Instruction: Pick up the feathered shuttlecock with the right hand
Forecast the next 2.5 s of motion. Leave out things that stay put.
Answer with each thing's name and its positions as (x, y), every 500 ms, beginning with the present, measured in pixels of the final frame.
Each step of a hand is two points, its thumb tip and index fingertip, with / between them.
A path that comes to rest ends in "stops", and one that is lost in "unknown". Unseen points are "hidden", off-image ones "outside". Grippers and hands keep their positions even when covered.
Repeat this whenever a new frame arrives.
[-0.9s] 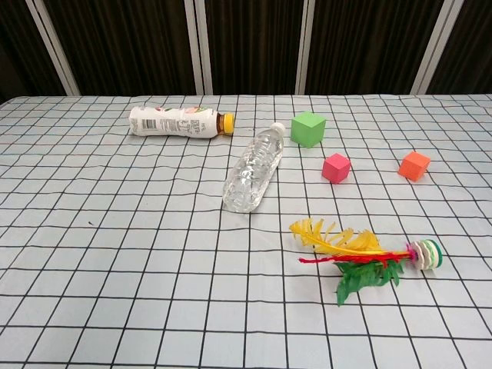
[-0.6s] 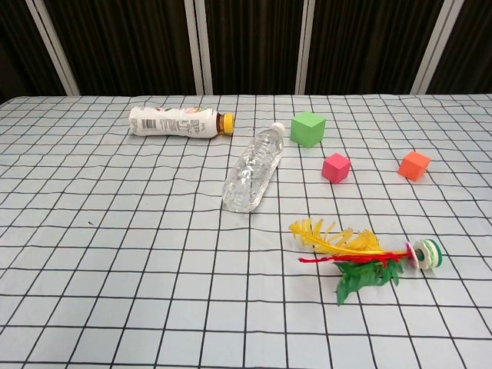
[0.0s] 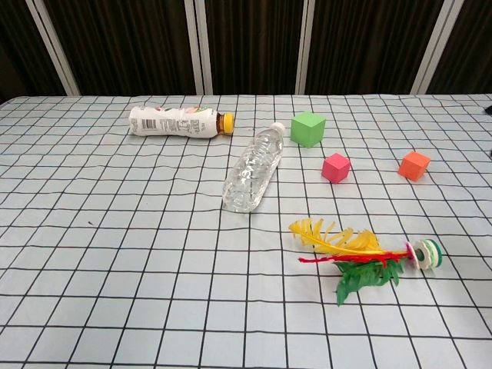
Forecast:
colorful feathered shuttlecock: (371, 256) (371, 256) (371, 256) (371, 256) (367, 256) (397, 213)
five-fingered robot hand: outside (334, 274)/(319, 237) (321, 274)/(310, 242) (316, 264)/(312, 255) (319, 245)/(317, 241) (384, 164)/(381, 159)

